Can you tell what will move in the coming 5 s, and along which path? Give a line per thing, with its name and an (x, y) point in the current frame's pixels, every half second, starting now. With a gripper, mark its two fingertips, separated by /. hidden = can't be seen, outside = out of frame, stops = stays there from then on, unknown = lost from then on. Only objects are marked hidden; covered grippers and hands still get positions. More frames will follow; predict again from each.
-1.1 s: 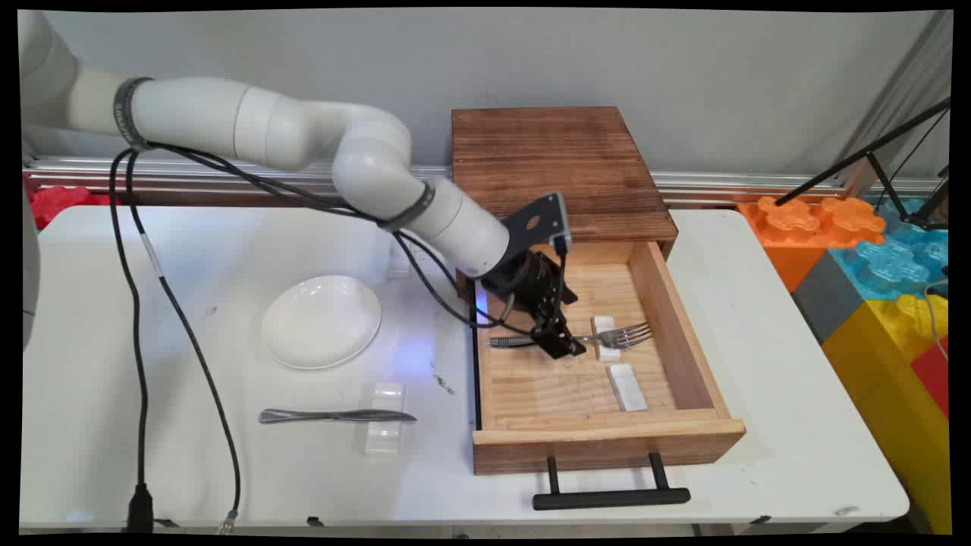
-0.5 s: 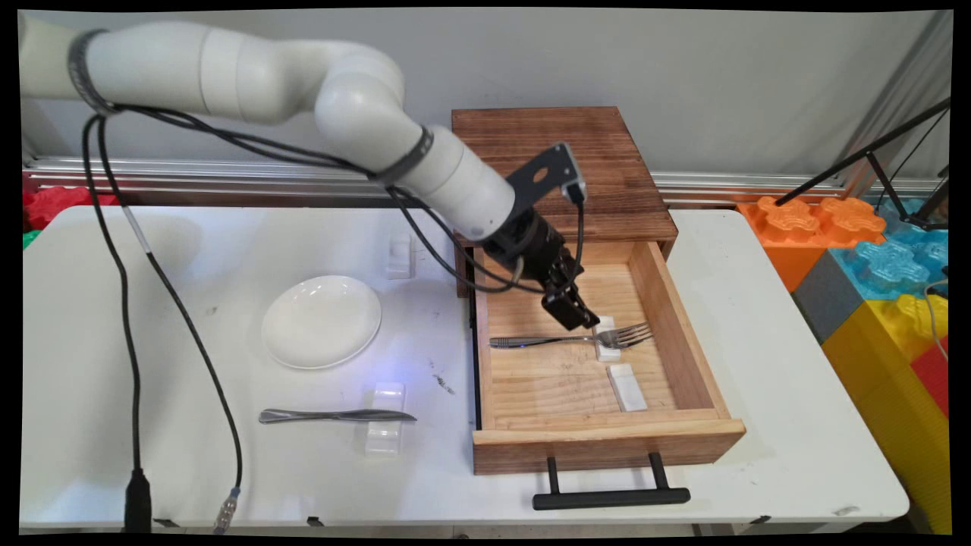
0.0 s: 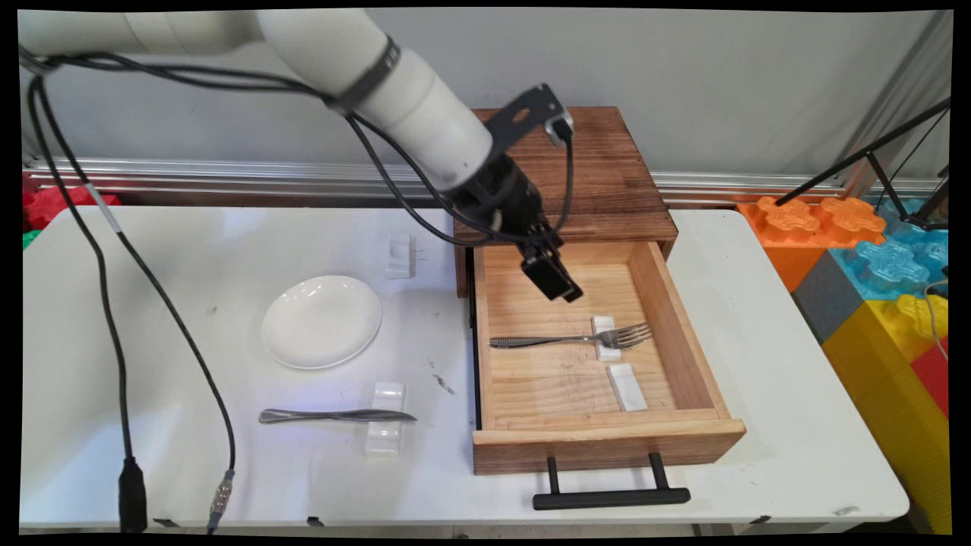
black robot gripper: (575, 296)/(558, 243) (531, 282)/(517, 230) (466, 284)/(460, 229) (396, 316)/(401, 259) (344, 354)/(357, 293) (327, 385)/(341, 322) (320, 413)/(335, 349) (314, 430)/(330, 367) (321, 435)/(335, 373) (329, 432)/(340, 384) (333, 423)/(339, 398)

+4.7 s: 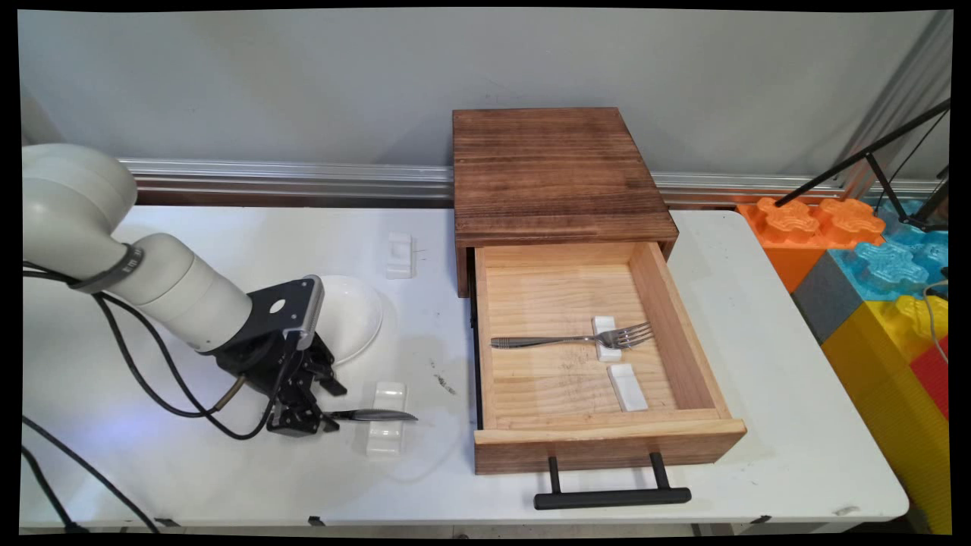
silver table knife: (337, 416) (337, 412) (335, 402) (336, 379) (370, 352) (431, 326) (496, 328) (562, 332) (596, 344) (596, 364) (590, 378)
black robot gripper: (334, 428)/(341, 391) (333, 420)/(337, 402) (331, 408)/(334, 398) (332, 384)/(336, 374) (366, 359)/(368, 347) (427, 335)/(427, 322) (492, 336)/(490, 324) (557, 340)/(554, 327) (592, 353)/(589, 340) (592, 373)/(589, 360) (586, 386)/(584, 374)

